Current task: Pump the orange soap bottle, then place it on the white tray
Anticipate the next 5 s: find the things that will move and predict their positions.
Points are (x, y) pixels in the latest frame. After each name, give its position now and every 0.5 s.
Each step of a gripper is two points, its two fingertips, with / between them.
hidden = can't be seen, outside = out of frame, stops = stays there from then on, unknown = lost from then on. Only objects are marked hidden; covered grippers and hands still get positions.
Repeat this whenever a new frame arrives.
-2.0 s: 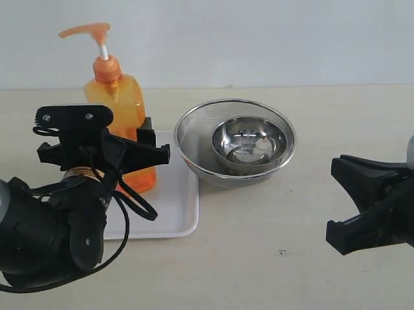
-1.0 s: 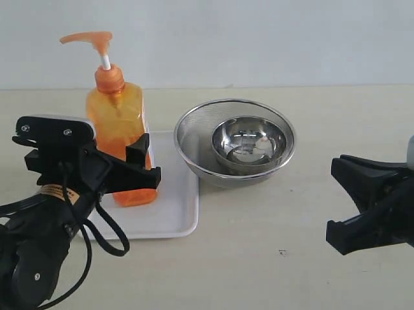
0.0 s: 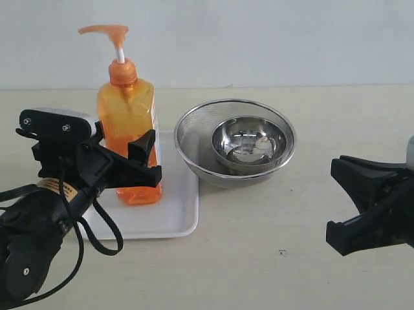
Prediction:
orange soap pump bottle: (130, 127) (121, 125) (124, 125) (129, 125) stops
robot's left gripper: (106, 126)/(149, 134) (87, 128)/(131, 132) (101, 127)/(144, 134) (105, 126)/(147, 135) (94, 119)/(156, 131) (95, 121)/(157, 133) (75, 111)/(141, 126) (69, 146)/(125, 160) (68, 144)/(125, 163) outside/(34, 122) outside

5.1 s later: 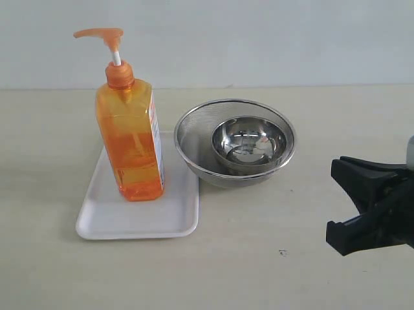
robot's right gripper: (336, 164)/(336, 164) (336, 164)/(336, 164) (336, 164)/(336, 164) (336, 164)/(336, 164) (336, 164)/(336, 164) (336, 164)/(336, 164) outside outside outside outside outside

